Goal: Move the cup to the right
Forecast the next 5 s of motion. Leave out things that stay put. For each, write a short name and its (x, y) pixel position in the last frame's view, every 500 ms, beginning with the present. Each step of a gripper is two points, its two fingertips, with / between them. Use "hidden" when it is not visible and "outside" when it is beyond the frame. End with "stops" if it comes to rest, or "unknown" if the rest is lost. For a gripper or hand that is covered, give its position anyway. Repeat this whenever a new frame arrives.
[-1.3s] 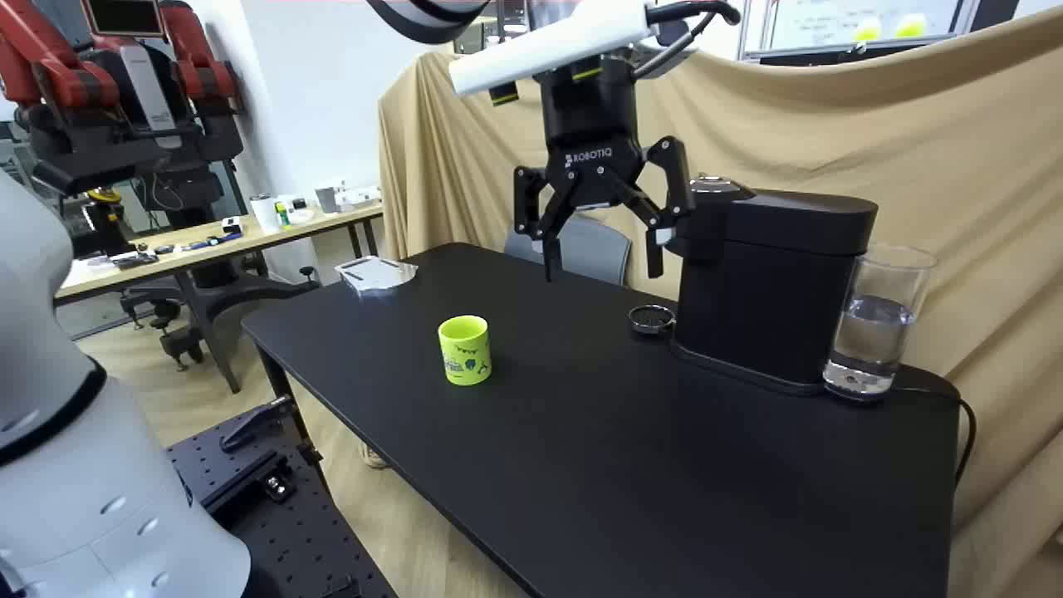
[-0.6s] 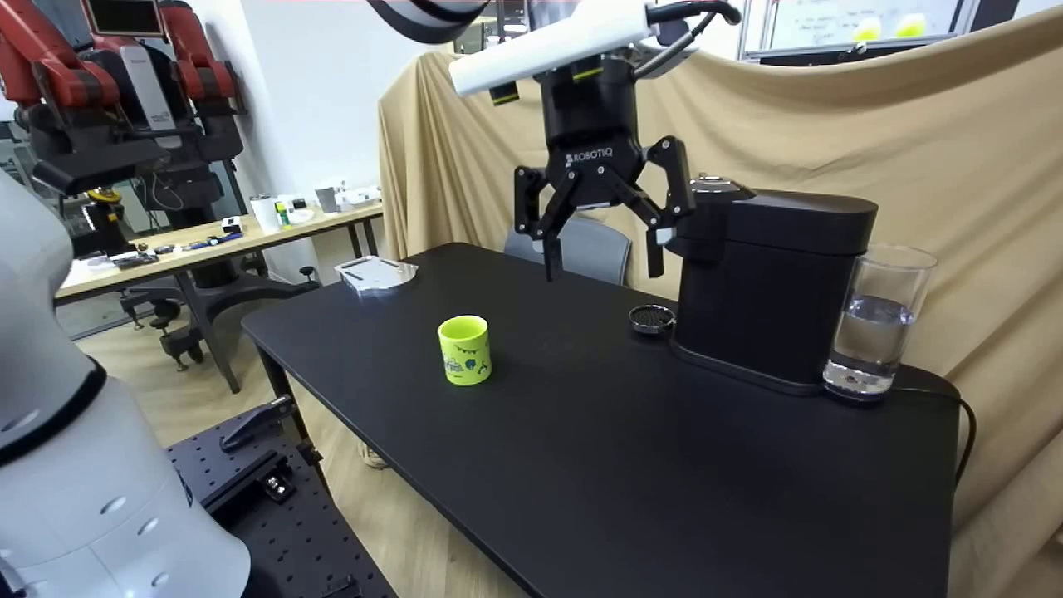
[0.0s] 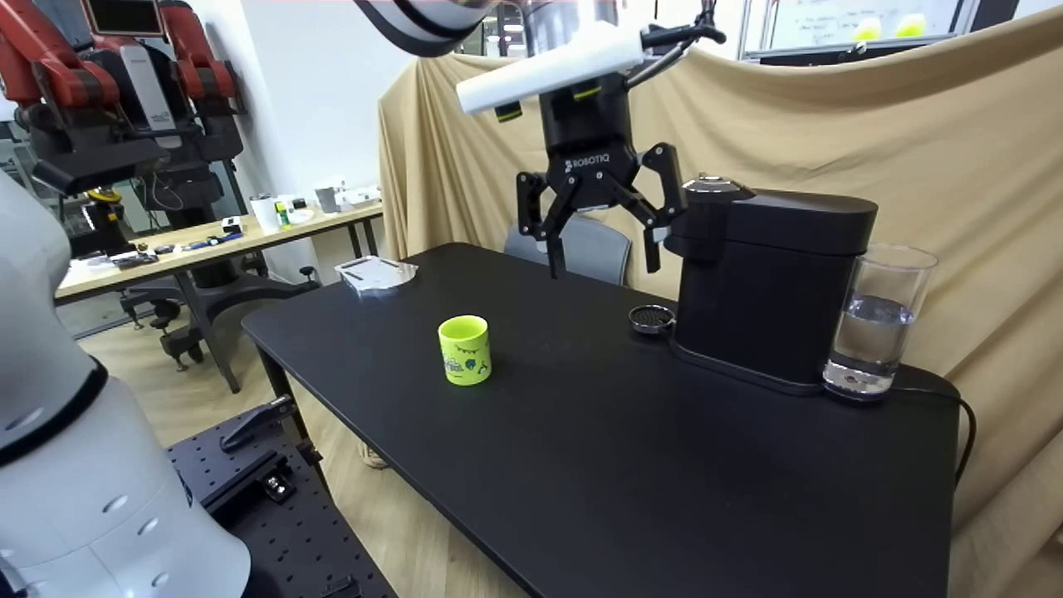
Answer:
lime green patterned cup: (465, 350) (465, 350) (465, 350) (465, 350) (465, 350) (465, 350) (468, 348) (471, 343) (475, 339) (514, 299) (555, 302)
black two-finger gripper: (556, 276)/(653, 271) (505, 286)/(576, 284) (469, 300)/(532, 300) (466, 306)/(526, 307) (457, 317)/(508, 322) (460, 327)/(502, 335) (470, 331)/(500, 338) (480, 332)/(499, 337) (490, 332)/(497, 336) (528, 290)/(534, 294) (571, 294)/(576, 297)

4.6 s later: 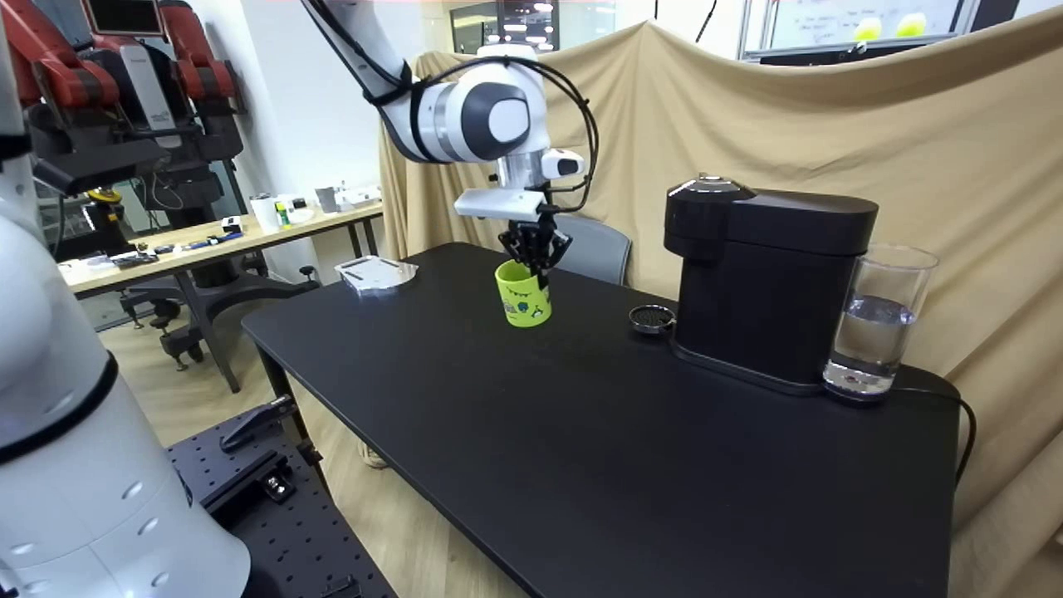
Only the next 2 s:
lime green patterned cup: (523, 292) (561, 306) (586, 334) (599, 363) (601, 370)
black two-finger gripper: (536, 284)/(543, 287) (578, 298)/(583, 301) (603, 327)/(609, 332) (616, 358)/(622, 362) (615, 363)/(634, 367)

